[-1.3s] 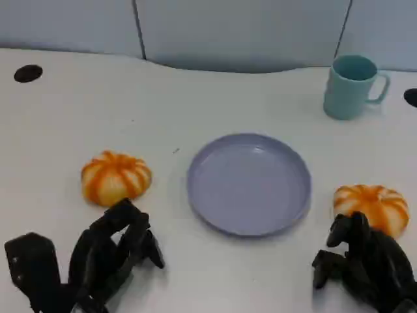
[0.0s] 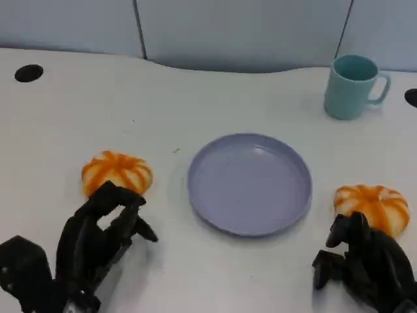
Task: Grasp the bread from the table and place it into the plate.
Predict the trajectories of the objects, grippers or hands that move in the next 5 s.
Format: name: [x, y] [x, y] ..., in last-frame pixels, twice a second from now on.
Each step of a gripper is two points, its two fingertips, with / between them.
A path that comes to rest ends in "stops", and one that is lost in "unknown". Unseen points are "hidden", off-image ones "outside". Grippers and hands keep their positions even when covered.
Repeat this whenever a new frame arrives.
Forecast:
orange striped bread: [117, 178] [117, 178] [117, 178] [117, 178] [117, 178] [117, 178] [117, 178] [118, 180] [123, 180] [144, 152] [199, 138]
left gripper: [156, 239]/[143, 202] [147, 226]/[149, 162] [131, 223]/[146, 143] [125, 215]/[144, 144] [122, 207]/[142, 148] [120, 202]/[138, 155] [120, 202]/[136, 164] [121, 203]/[134, 171] [126, 204]/[136, 171] [151, 177]/[157, 143] [202, 166]/[212, 130]
right gripper: [317, 288]/[329, 245] [315, 286]/[326, 243] [314, 285]/[325, 244] [314, 287]/[325, 245] [313, 288]/[324, 245] [314, 294]/[325, 251] [316, 300]/[327, 256] stops

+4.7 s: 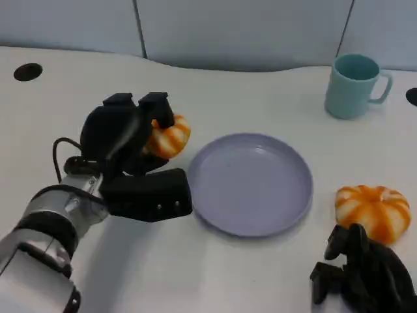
orange striped bread: [156, 134] [228, 141] [238, 159] [247, 178] [250, 200] stops
left gripper: [166, 160]/[168, 125] [227, 169]/[242, 134] [234, 180]/[254, 149] [238, 189]/[265, 158] [233, 188]/[270, 141] [230, 177]/[262, 121] [225, 166]/[240, 107] [206, 162]/[223, 108] [184, 219]/[177, 170] [168, 256]/[151, 209] [162, 269]/[144, 224]

